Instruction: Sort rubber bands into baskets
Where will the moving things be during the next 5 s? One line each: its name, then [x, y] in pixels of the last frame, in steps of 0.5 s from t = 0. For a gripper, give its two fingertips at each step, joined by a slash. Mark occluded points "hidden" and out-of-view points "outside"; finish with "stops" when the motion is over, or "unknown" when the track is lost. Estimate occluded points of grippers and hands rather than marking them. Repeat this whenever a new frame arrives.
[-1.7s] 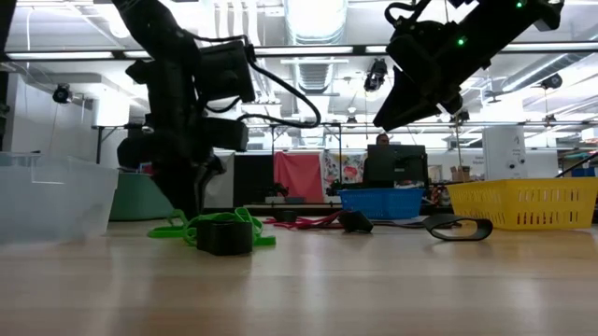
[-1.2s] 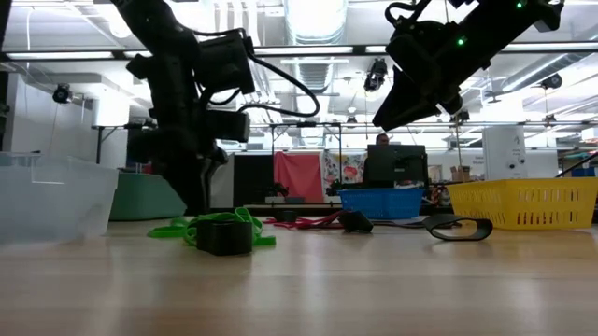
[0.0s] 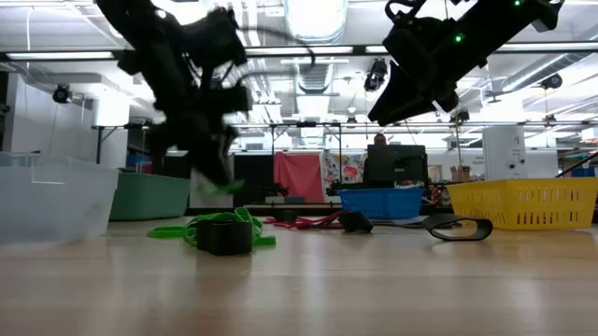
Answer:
small green rubber band: [222, 188] [269, 116] [293, 78] [303, 61] [306, 59] [301, 68] [305, 82] [333, 118] [372, 155] hidden hidden
robot's left gripper: [234, 189]/[234, 189] [290, 90]/[290, 90] [314, 73]/[314, 73] [319, 48]/[319, 48] [318, 56]/[318, 56] [317, 60]/[317, 60] [315, 67]/[316, 66] [296, 100]/[301, 101] [287, 121]/[292, 121] [282, 132]/[287, 131] [280, 135]/[284, 135]
robot's right gripper: [371, 119]/[378, 122] [345, 74]/[350, 84] [341, 62]/[345, 73] [333, 51]/[339, 64] [292, 61]/[302, 73] [291, 60]/[299, 69] [297, 70]/[297, 70] [328, 113]/[328, 113] [365, 147]/[365, 147] [371, 165]/[375, 166] [359, 158]/[368, 160]

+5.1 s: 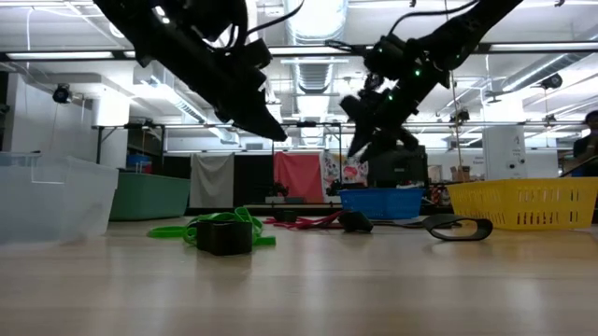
wide black rubber band: [285, 217] [285, 217] [285, 217] [262, 208] [223, 193] [185, 178] hidden hidden hidden hidden hidden
robot's left gripper: [279, 139]/[284, 139] [288, 191]/[290, 194] [287, 218]/[288, 221] [290, 212]/[290, 213] [254, 175]/[254, 175] [177, 166]/[177, 166] [151, 166]/[154, 167] [159, 168]/[169, 170] [220, 136]/[225, 135] [222, 130]/[226, 129] [229, 124]/[233, 122]
robot's right gripper: [349, 154]/[358, 158] [328, 141]/[336, 147] [329, 142]/[337, 147] [334, 150]/[342, 155] [336, 153]/[344, 158] [336, 152]/[344, 157] [335, 152]/[343, 157] [333, 150]/[342, 156] [324, 162]/[332, 168] [308, 214]/[314, 212] [318, 225]/[319, 225]

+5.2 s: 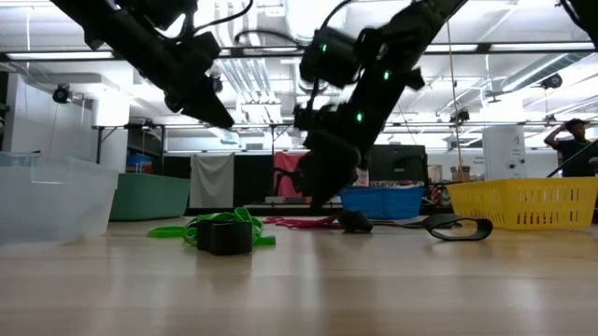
long red rubber band: [310, 222] [310, 222] [310, 223] [310, 223] [301, 210] [281, 187] [280, 179] [285, 175] [290, 171] [297, 167] [297, 166]
thin black rubber band: [323, 225] [323, 225] [323, 225] [323, 225] [305, 188] [285, 120] [285, 98] [290, 89] [295, 79] stops
robot's left gripper: [227, 127]/[231, 125] [229, 133]/[233, 131] [239, 120]/[242, 117] [239, 121]/[242, 118] [239, 120]/[243, 116] [254, 95]/[254, 85] [254, 94]/[255, 84] [256, 98]/[257, 88] [277, 112]/[277, 102] [291, 144]/[296, 136] [308, 154]/[311, 146]
robot's right gripper: [315, 206]/[315, 206] [321, 164]/[321, 164] [307, 211]/[311, 208] [312, 223]/[312, 223] [295, 178]/[295, 178] [276, 73]/[276, 73] [310, 55]/[310, 55] [300, 43]/[300, 43] [298, 32]/[298, 32] stops

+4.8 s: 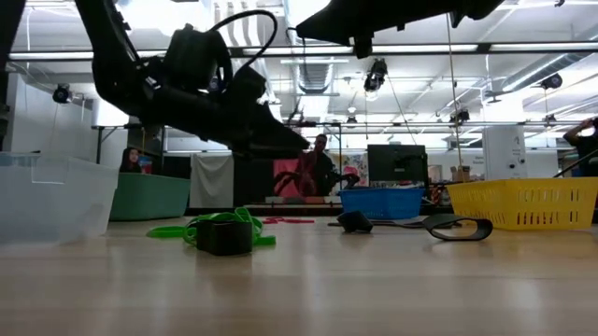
long red rubber band: [300, 163] [293, 170] [290, 182] [291, 192] [278, 176] [265, 177] [251, 184] [237, 184] [265, 182] [316, 181] [317, 182]
thin black rubber band: [297, 79] [299, 81] [300, 120] [300, 194] [287, 168] [274, 157] [279, 152] [300, 136] [316, 130] stops
robot's left gripper: [304, 153]/[308, 145] [307, 155]/[311, 149] [295, 186]/[295, 186] [295, 171]/[295, 171] [271, 141]/[271, 141] [267, 133]/[267, 133] [256, 149]/[256, 149] [227, 189]/[227, 189] [232, 189]/[232, 189] [264, 155]/[266, 151] [283, 125]/[284, 118]
robot's right gripper: [298, 31]/[298, 31] [298, 31]/[298, 31] outside [319, 34]/[319, 34] [305, 139]/[306, 139] [261, 165]/[268, 164] [265, 157]/[265, 157] [305, 119]/[305, 119] [338, 107]/[338, 107] [323, 129]/[323, 129] [316, 120]/[316, 120]

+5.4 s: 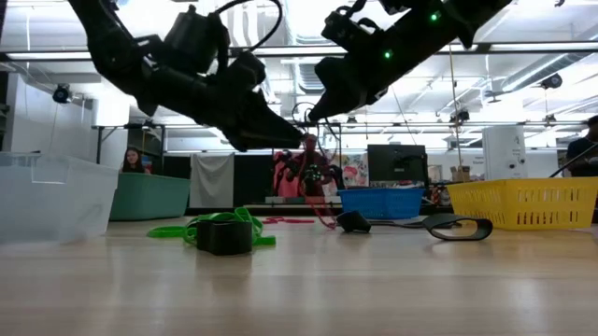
long red rubber band: [318, 182] [315, 182] [314, 178] [297, 167] [275, 153] [281, 149] [284, 152] [282, 153] [283, 151] [285, 150] [291, 154]
thin black rubber band: [315, 132] [316, 132] [319, 136] [303, 130] [283, 122] [285, 116] [286, 119] [280, 121] [283, 119] [285, 119] [288, 122]
robot's left gripper: [299, 143]/[301, 137] [306, 141]/[308, 136] [305, 129]/[305, 129] [294, 109]/[294, 109] [294, 91]/[294, 90] [295, 81]/[295, 81] [295, 86]/[295, 85] [293, 91]/[293, 91] [298, 83]/[297, 82] [298, 83]/[297, 82] [295, 89]/[295, 88]
robot's right gripper: [311, 117]/[311, 117] [311, 117]/[311, 117] [318, 119]/[320, 119] [310, 94]/[317, 94] [293, 83]/[297, 85] [290, 77]/[291, 77] [292, 78]/[292, 78] [291, 73]/[291, 73] [290, 76]/[293, 78] [294, 82]/[294, 82] [298, 87]/[298, 87]

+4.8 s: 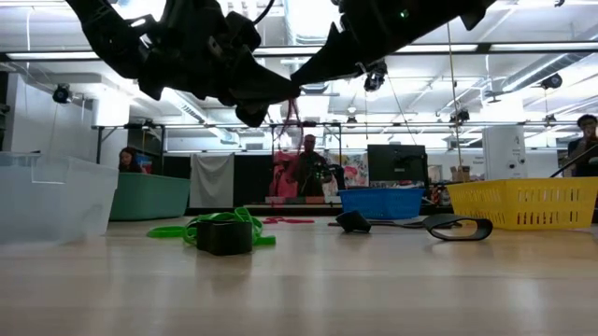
long red rubber band: [289, 150] [295, 160] [291, 155] [288, 152] [290, 153] [291, 153] [290, 146] [286, 125] [283, 117] [302, 112] [309, 121]
thin black rubber band: [287, 120] [290, 123] [288, 122] [290, 120] [290, 118] [289, 117] [289, 111] [289, 100] [291, 95] [295, 99] [295, 103]
robot's left gripper: [296, 88]/[296, 88] [294, 99]/[293, 98] [298, 91]/[298, 90] [299, 85]/[298, 84] [297, 87]/[296, 86] [296, 89]/[295, 88] [294, 68]/[294, 67] [290, 41]/[289, 40] [287, 35]/[286, 34] [292, 39]/[291, 38] [295, 50]/[294, 49]
robot's right gripper: [294, 84]/[294, 84] [295, 79]/[295, 79] [293, 79]/[294, 80] [292, 80]/[294, 81] [292, 83]/[292, 83] [293, 79]/[293, 79] [288, 47]/[288, 51] [288, 24]/[284, 36] [286, 27]/[283, 35] [284, 37]/[283, 39] [282, 45]/[282, 45]

